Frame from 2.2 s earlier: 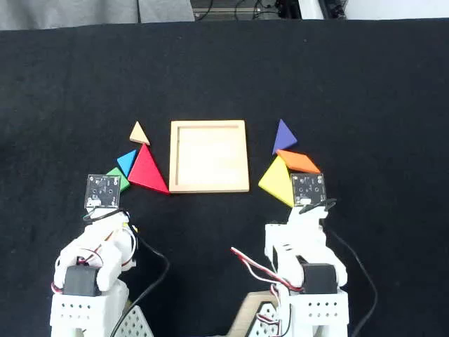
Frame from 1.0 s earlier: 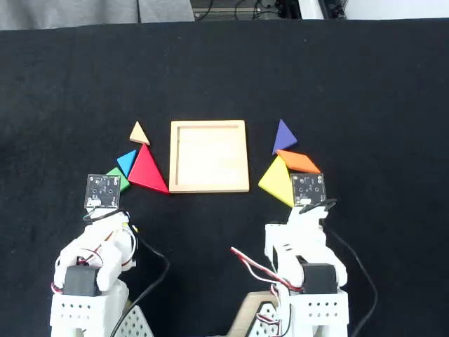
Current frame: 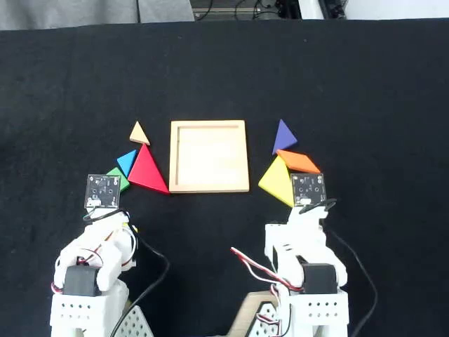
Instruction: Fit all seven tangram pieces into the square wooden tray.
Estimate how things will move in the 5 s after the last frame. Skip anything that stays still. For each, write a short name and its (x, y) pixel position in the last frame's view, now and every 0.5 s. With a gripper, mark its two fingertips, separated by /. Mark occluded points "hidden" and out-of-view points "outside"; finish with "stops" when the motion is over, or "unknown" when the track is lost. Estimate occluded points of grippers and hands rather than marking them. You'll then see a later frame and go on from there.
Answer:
left gripper: (114, 209)/(107, 209) (114, 209)/(107, 209) (114, 209)/(107, 209) (115, 209)/(108, 209) (112, 205)/(104, 205) (101, 192)/(93, 193) (109, 188)/(99, 187) (114, 190)/(103, 188) stops
right gripper: (292, 206)/(299, 206) (292, 206)/(299, 206) (292, 206)/(299, 206) (292, 206)/(299, 206) (290, 202)/(297, 202) (278, 181)/(285, 181) (270, 171)/(277, 171) (276, 165)/(283, 164) (284, 155)/(291, 155) (285, 155)/(294, 153) (281, 164)/(293, 161)

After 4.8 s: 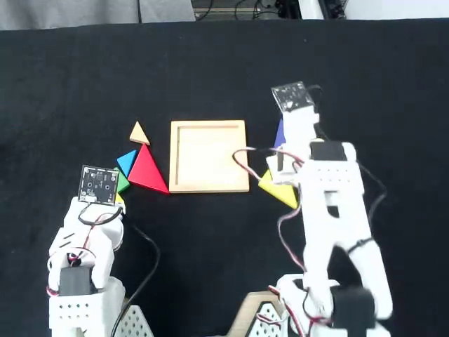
yellow large triangle: (278, 182) (278, 182) (278, 182) (278, 182) (278, 182) (278, 182) (278, 182) (277, 181) (277, 180) (270, 178) (263, 175)
right gripper: (286, 160)/(295, 158) (274, 170)/(289, 165) (266, 176)/(288, 167) (260, 179)/(288, 167) (258, 179)/(288, 167) (258, 180)/(289, 168) (260, 180)/(289, 168) (260, 180)/(287, 168) (260, 180)/(286, 168) (254, 178)/(279, 165) (246, 176)/(272, 162)

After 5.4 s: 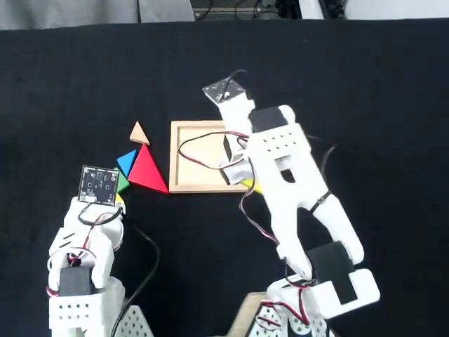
yellow large triangle: (257, 173) (231, 171) (218, 167) (215, 164) (215, 163) (218, 160) stops
right gripper: (239, 173)/(266, 160) (213, 169)/(240, 160) (201, 160)/(229, 158) (200, 153)/(228, 160) (200, 149)/(227, 163) (197, 143)/(228, 161) (205, 147)/(224, 148) (227, 179)/(236, 176) (214, 178)/(224, 175) (205, 176)/(214, 173) (227, 151)/(236, 148)

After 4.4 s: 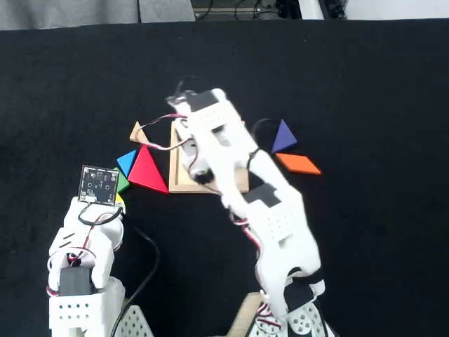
yellow large triangle: (216, 159) (217, 160) (217, 161) (215, 164) (212, 166) (205, 169) (204, 175) (204, 175) (207, 179) (209, 183) (212, 187)
square wooden tray: (209, 156) (209, 156) (209, 156) (209, 156) (209, 156) (208, 157) (206, 158) (206, 158) (207, 162) (209, 165) (210, 169)
right gripper: (201, 181)/(210, 178) (223, 156)/(232, 153) (235, 147)/(244, 144) (231, 155)/(239, 152) (225, 157)/(233, 152) (222, 164)/(229, 159) (213, 148)/(221, 144) (199, 152)/(207, 147) (197, 155)/(205, 150) (195, 158)/(202, 154) (192, 161)/(200, 157)

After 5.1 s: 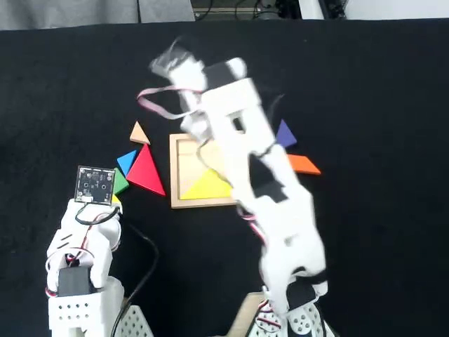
left gripper: (111, 193)/(100, 190) (135, 196)/(97, 193) (132, 180)/(99, 180) (137, 164)/(107, 167) (157, 153)/(123, 165) (156, 151)/(124, 169) (156, 154)/(125, 171) (154, 157)/(129, 173) (151, 156)/(128, 175) (154, 154)/(125, 178) (153, 156)/(123, 178)
right gripper: (201, 143)/(208, 138) (272, 147)/(281, 143) (281, 175)/(290, 172) (284, 186)/(293, 184) stops

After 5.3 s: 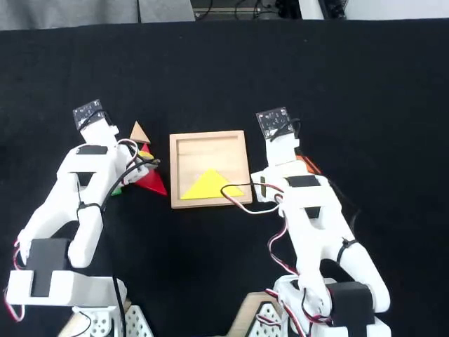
red large triangle: (147, 173) (146, 173) (144, 173) (150, 177) (147, 183) (131, 177) (133, 168) stops
left gripper: (153, 157)/(122, 178) (151, 157)/(121, 180) (150, 154)/(123, 182) (158, 164)/(129, 182) (160, 178)/(128, 180) (139, 177)/(112, 169) (133, 177)/(113, 157) (144, 169)/(109, 163) (140, 154)/(111, 172) (149, 149)/(123, 178) (152, 145)/(127, 177)

